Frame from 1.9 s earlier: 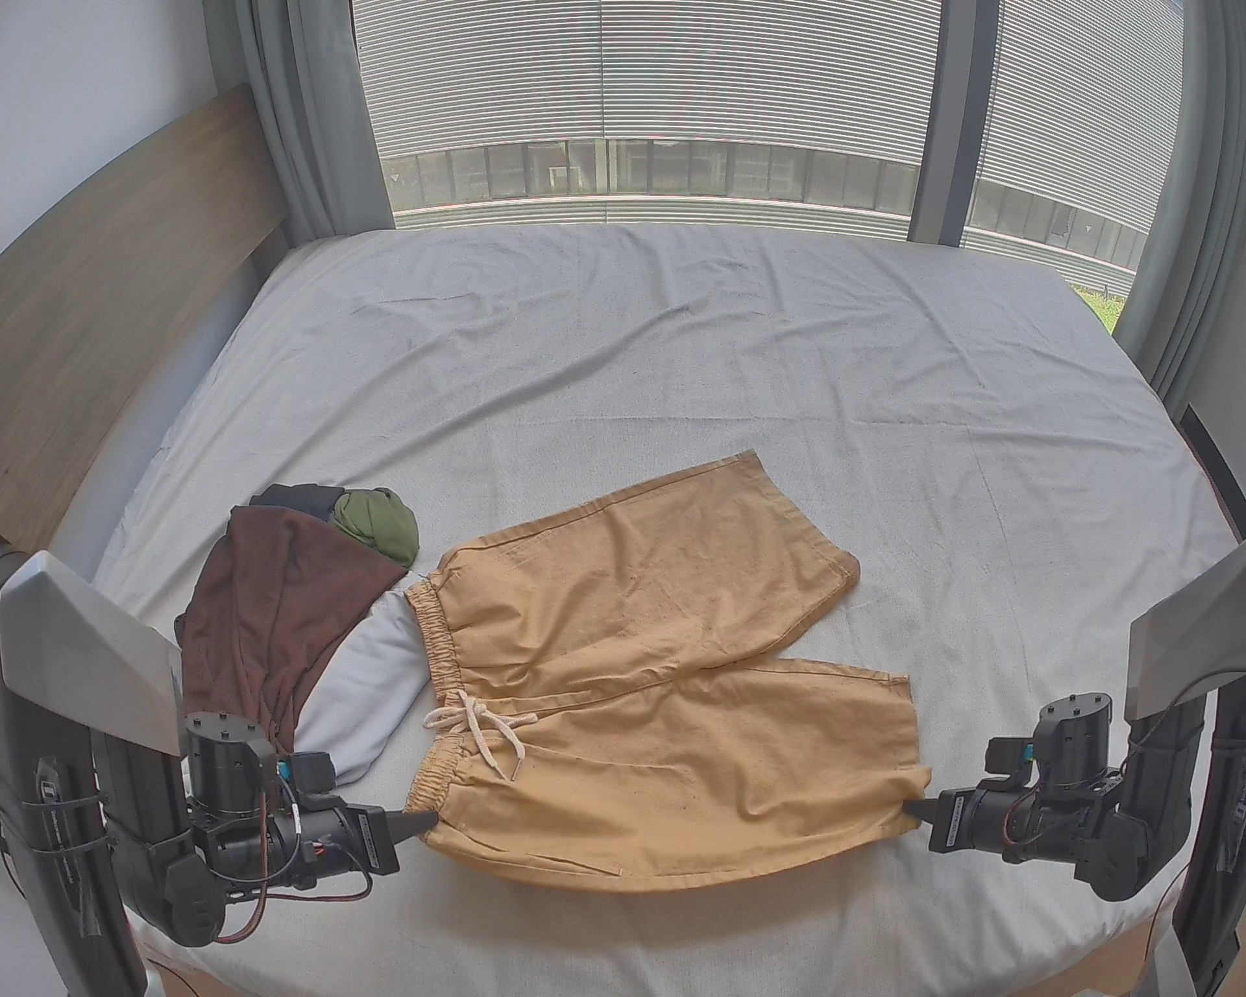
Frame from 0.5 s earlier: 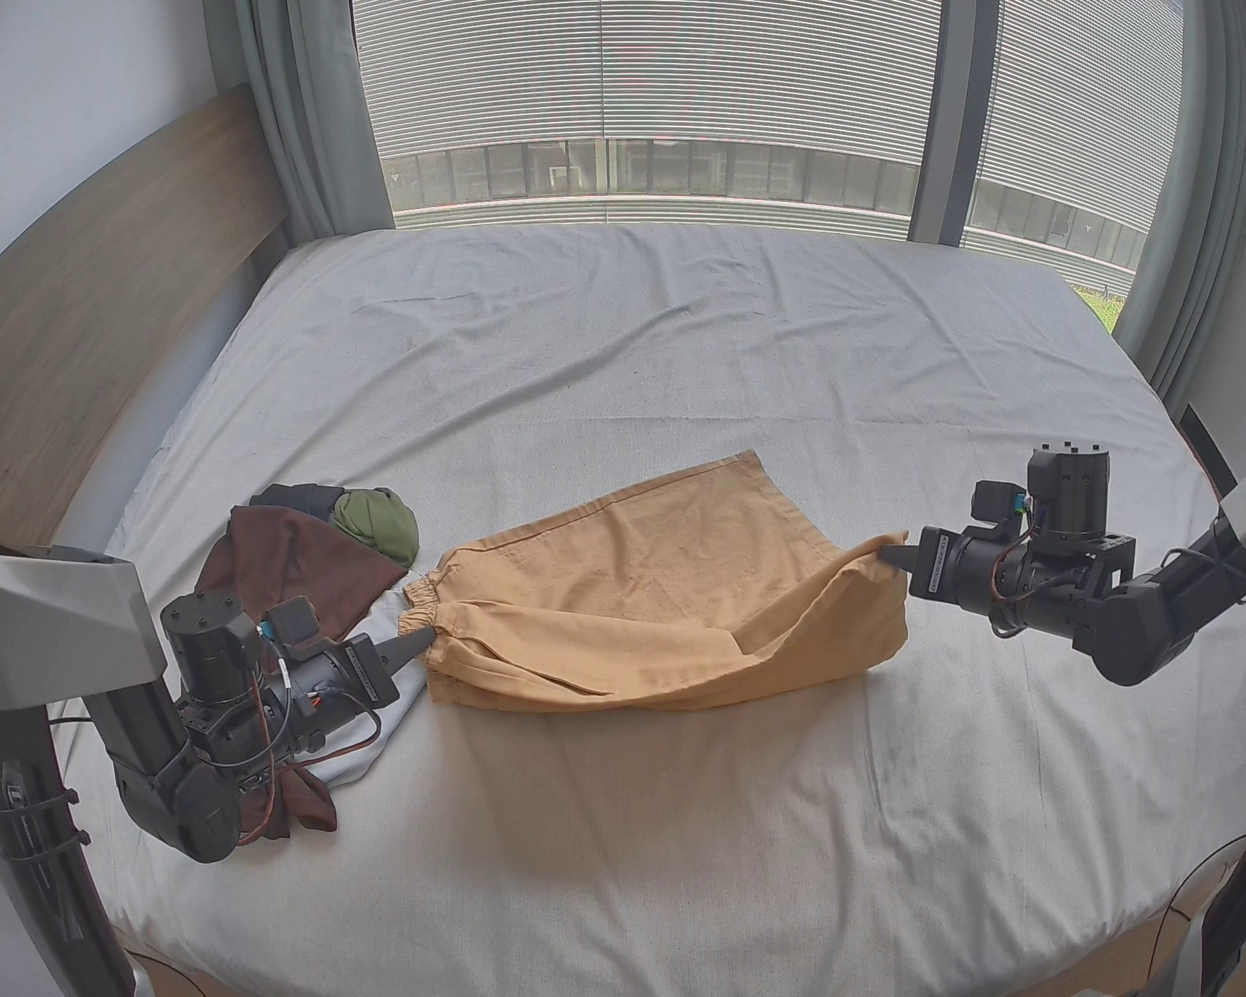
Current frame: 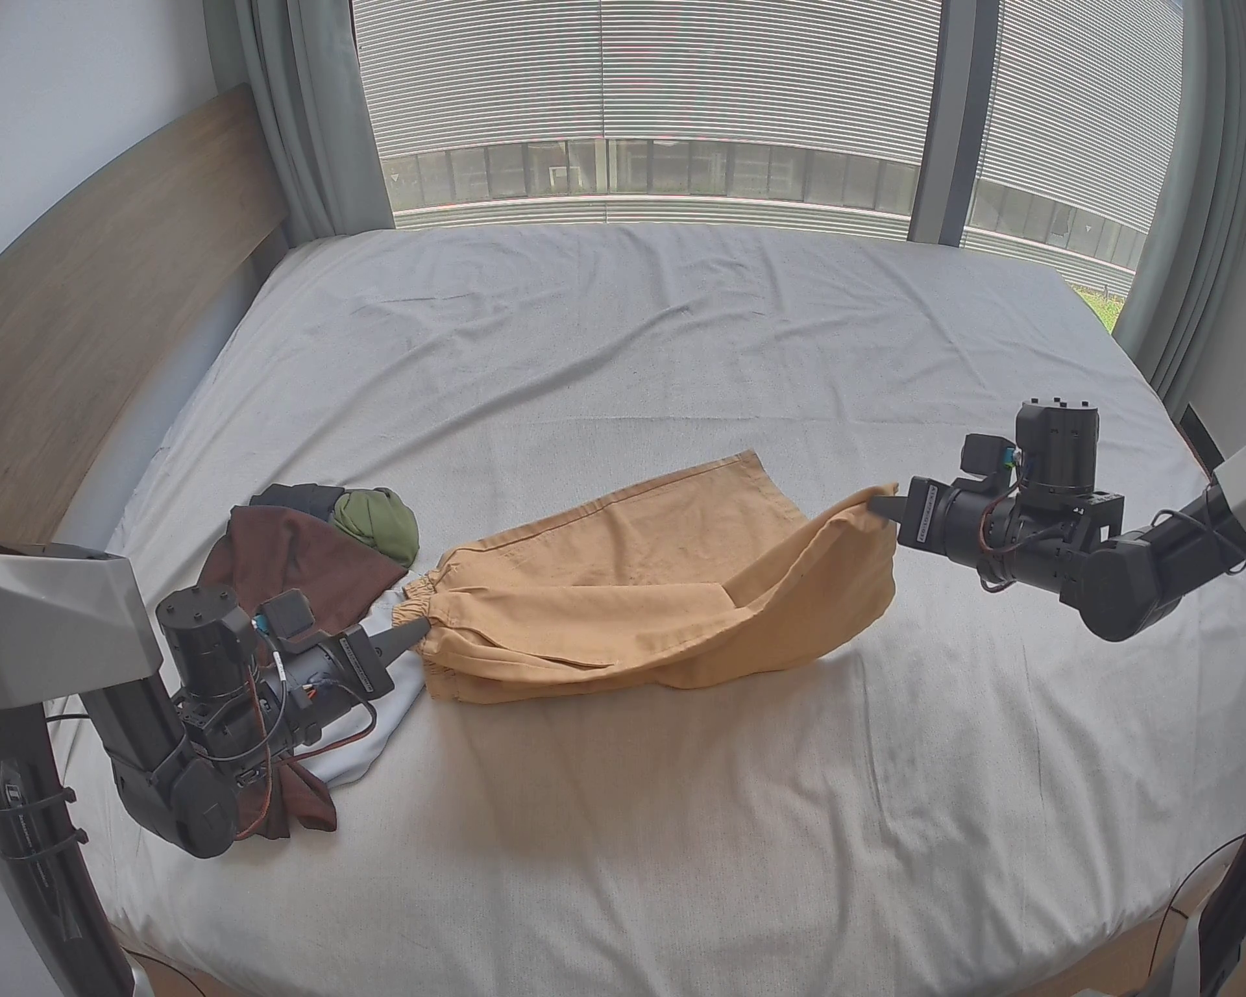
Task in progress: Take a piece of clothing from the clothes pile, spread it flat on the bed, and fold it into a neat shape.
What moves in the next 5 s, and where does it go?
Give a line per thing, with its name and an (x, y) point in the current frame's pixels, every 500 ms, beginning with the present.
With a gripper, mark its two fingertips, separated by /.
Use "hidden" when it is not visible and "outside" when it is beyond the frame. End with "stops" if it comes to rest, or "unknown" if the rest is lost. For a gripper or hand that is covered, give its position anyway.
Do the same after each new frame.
tan shorts: (658, 594) (650, 590) (646, 588) (642, 586) (638, 584) stops
robot's left gripper: (420, 623)/(424, 622) (406, 610)/(411, 608) (402, 606)/(407, 604) (396, 605)/(400, 602) (390, 601)/(394, 599) (391, 604)/(400, 599) (354, 598)/(407, 564) (369, 592)/(425, 559) (395, 609)/(454, 581) stops
robot's right gripper: (874, 498)/(878, 499) (850, 470)/(853, 471) (832, 457)/(835, 458) (822, 455)/(826, 456) (812, 450)/(816, 451) (805, 443)/(809, 445) (766, 417)/(828, 441) (762, 503)/(827, 528) (763, 581)/(830, 604) (756, 618)/(823, 640) (743, 615)/(807, 642)

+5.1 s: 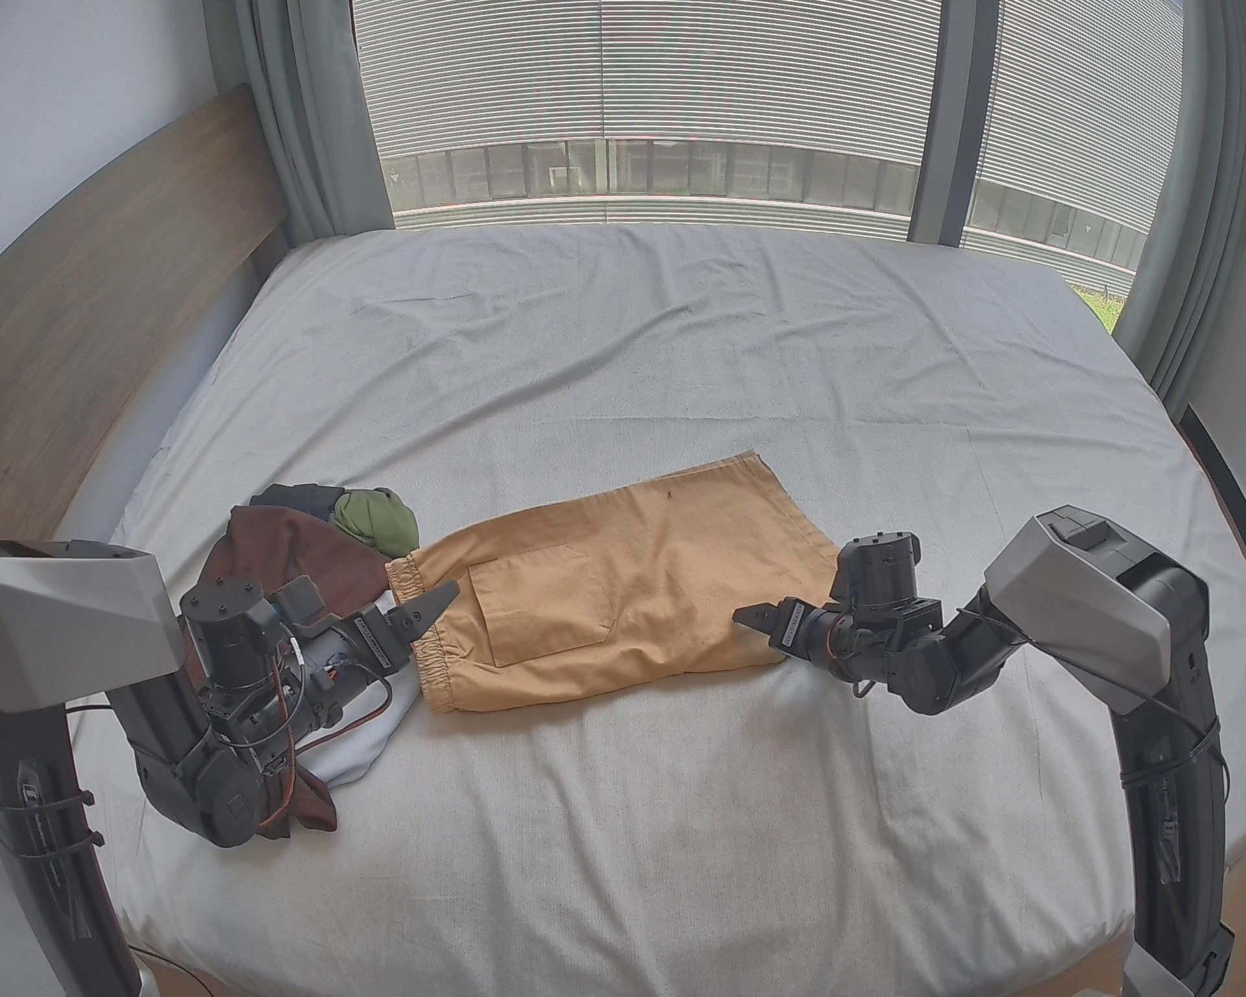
tan shorts: (631, 588) (631, 588) (629, 588) (657, 628) (686, 669) (711, 703) (717, 710) stops
robot's left gripper: (394, 613)/(453, 586) (394, 617)/(452, 589) (393, 619)/(452, 591) (396, 622)/(454, 595) (398, 624)/(456, 597) (400, 628)/(459, 601) (401, 628)/(460, 602) (410, 642)/(469, 617) (428, 662)/(489, 641) (454, 705)/(517, 688) (485, 752)/(548, 733)
robot's right gripper: (739, 611)/(802, 639) (702, 584)/(760, 620) (710, 605)/(736, 621) (737, 624)/(743, 627) (788, 697)/(795, 698) (839, 764)/(846, 764) (817, 778)/(878, 783) (734, 850)/(821, 840) (739, 681)/(810, 691) (846, 585)/(900, 604) (854, 572)/(907, 591)

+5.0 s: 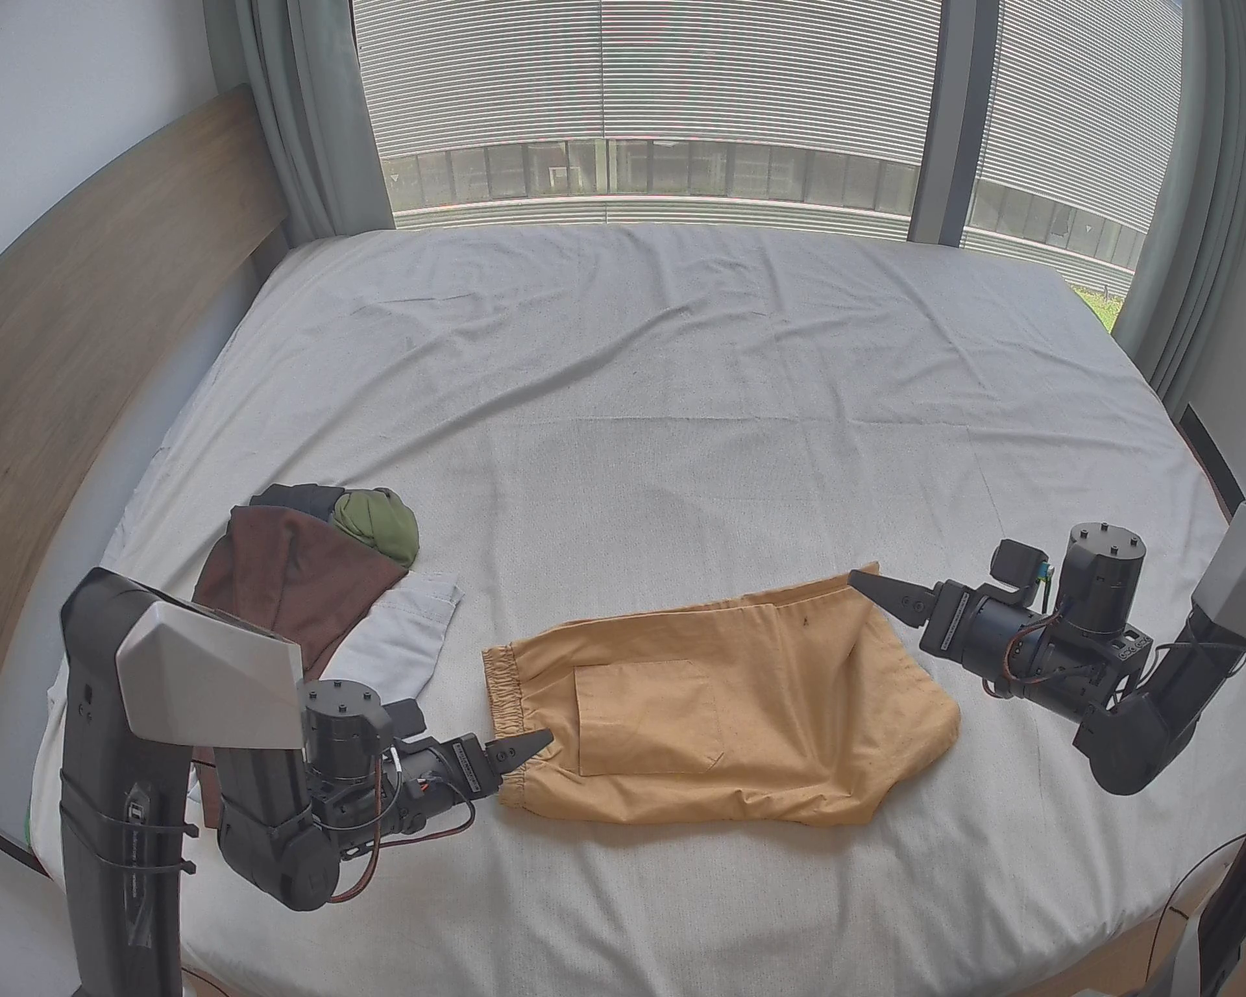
tan shorts: (718, 711) (718, 711) (720, 710) (716, 709) (710, 709) (703, 709) (662, 717) (652, 717) (674, 715) (702, 710) (730, 705)
robot's left gripper: (485, 752)/(548, 733) (498, 767)/(562, 748) (524, 775)/(588, 756) (526, 735)/(586, 705) (533, 734)/(567, 715) (502, 723)/(508, 719) (443, 729)/(450, 725) (430, 715)/(437, 711) (484, 674)/(491, 670) (564, 642)/(572, 639) (640, 639)/(649, 637)

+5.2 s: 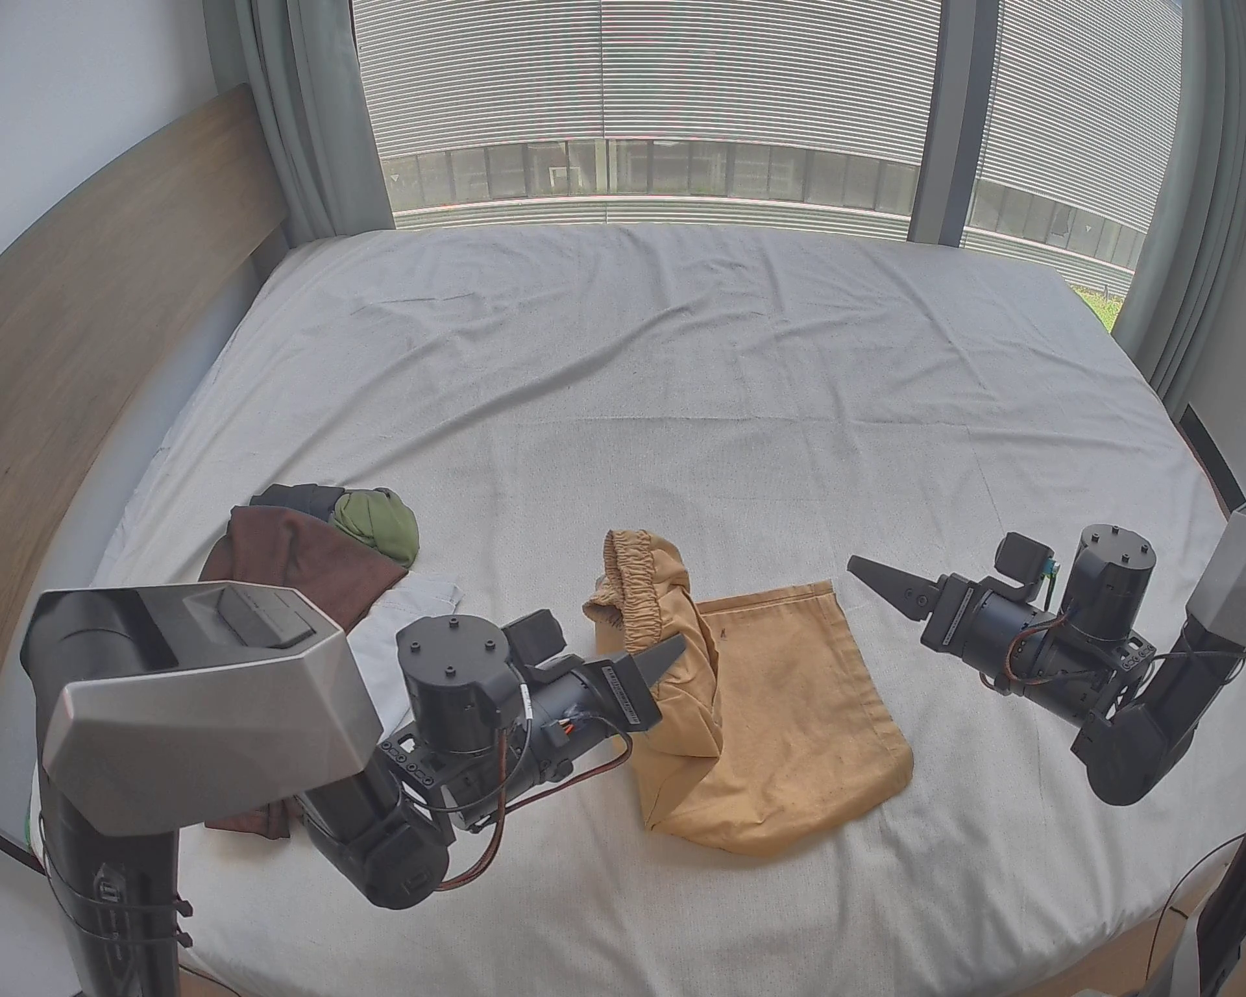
tan shorts: (742, 703) (762, 701) (767, 704) (767, 709) (768, 719) stops
robot's left gripper: (669, 640)/(678, 638) (742, 641)/(752, 638) (766, 656)/(775, 654) (753, 660)/(815, 645) (740, 660)/(823, 640) (617, 648)/(695, 620) (481, 655)/(550, 633) (408, 677)/(479, 680) (415, 700)/(488, 708) (423, 710)/(496, 719) (429, 716)/(501, 726)
robot's right gripper: (855, 557)/(906, 575) (856, 553)/(907, 571) (864, 538)/(914, 558) (872, 529)/(921, 550) (871, 533)/(921, 554) (854, 559)/(905, 577) (828, 617)/(883, 628) (845, 715)/(906, 719) (855, 741)/(917, 743) (846, 749)/(905, 752) (810, 738)/(863, 749)

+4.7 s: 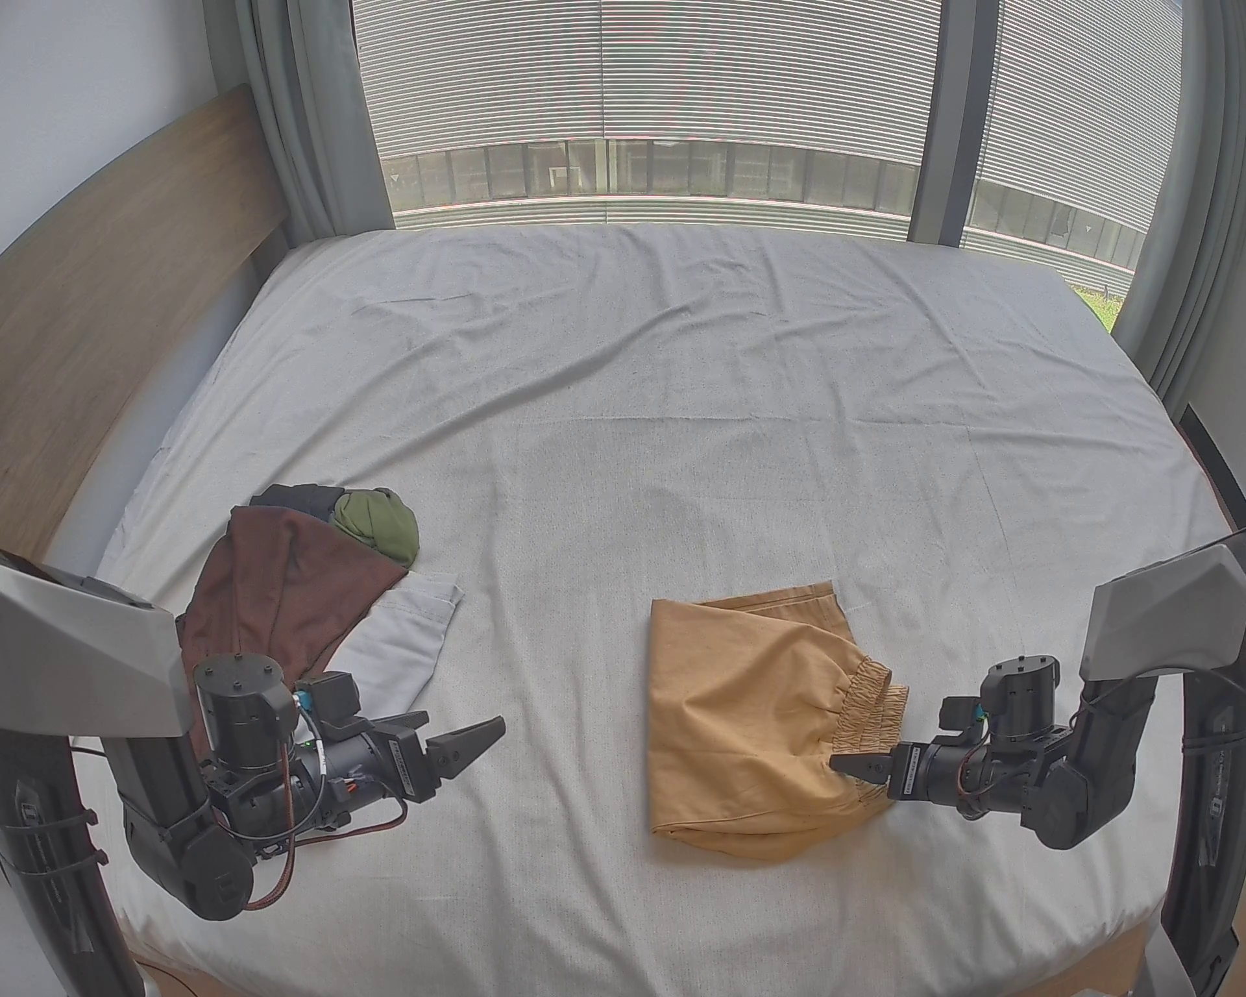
tan shorts: (767, 724) (761, 722) (759, 717) (759, 704) (772, 675) (767, 638) (742, 572) (714, 511) (683, 452) (660, 497) (652, 543)
robot's left gripper: (427, 713)/(500, 723) (430, 718)/(504, 729) (429, 716)/(502, 727) (414, 697)/(486, 705) (403, 684)/(475, 691) (402, 683)/(474, 690) (404, 685)/(476, 693) (404, 688)/(476, 695) (404, 694)/(476, 700) stops
robot's right gripper: (833, 756)/(892, 759) (802, 746)/(854, 759) (817, 748)/(826, 751) (814, 706)/(822, 710) (822, 647)/(830, 651) (807, 589)/(813, 594) (774, 507)/(781, 515) (748, 433)/(756, 442) (709, 386)/(717, 395) (663, 443)/(671, 451) (701, 528)/(710, 534)

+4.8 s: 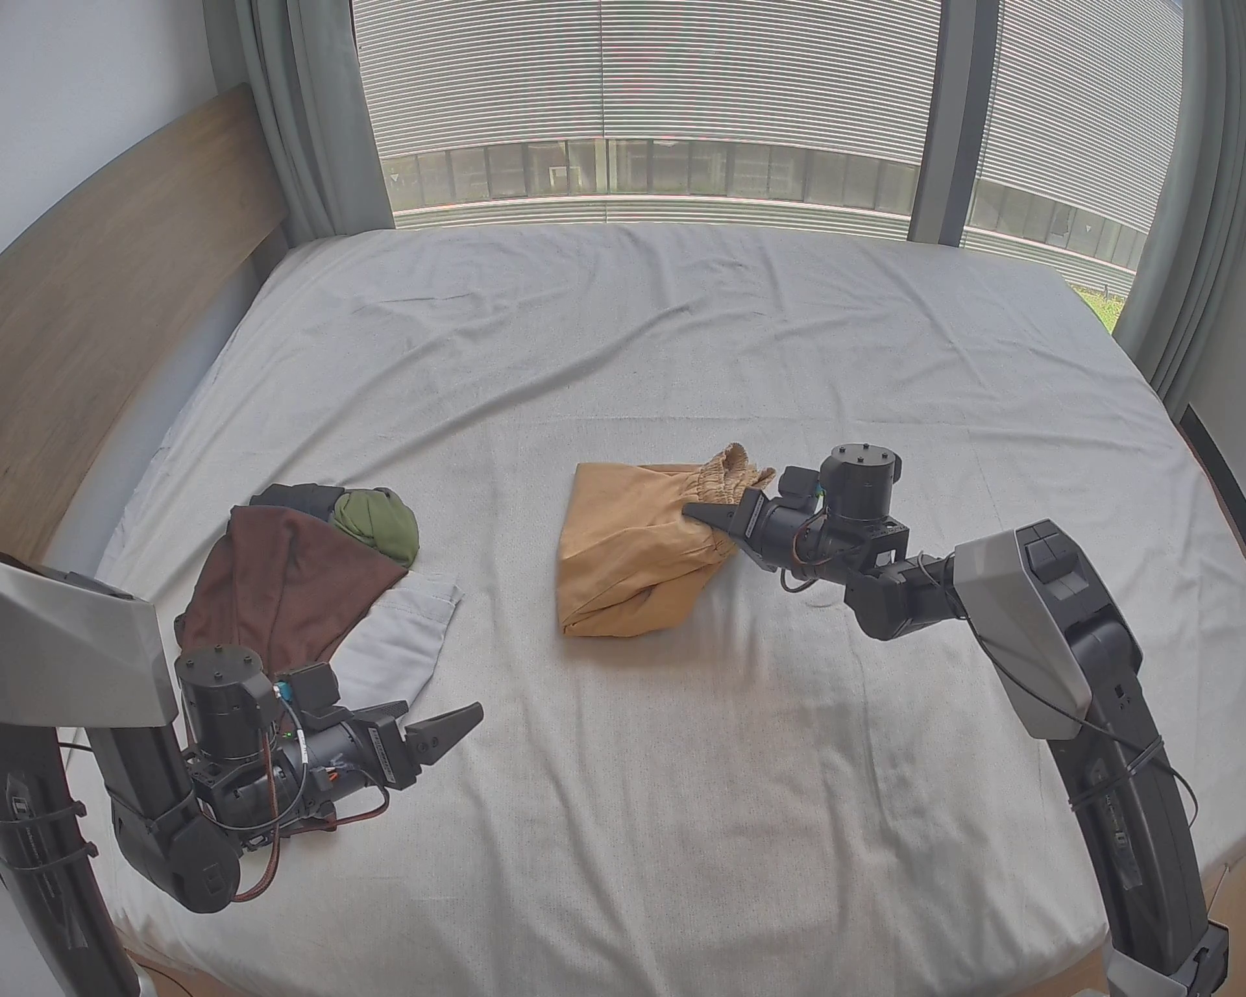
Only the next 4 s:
tan shorts: (648, 539) (659, 548) (669, 556) (677, 562) stops
robot's left gripper: (406, 703)/(477, 709) (409, 704)/(480, 710) (414, 704)/(486, 712) (413, 695)/(485, 703) (412, 689)/(484, 697) (410, 689)/(482, 696) (410, 689)/(482, 695) (410, 655)/(481, 659) (346, 622)/(418, 640)
robot's right gripper: (687, 503)/(695, 511) (719, 552)/(729, 558) (716, 554)/(763, 579) (778, 492)/(831, 514) (723, 444)/(777, 466) (695, 514)/(750, 532) (696, 535)/(752, 552) (743, 462)/(807, 488) (946, 392)/(996, 429)

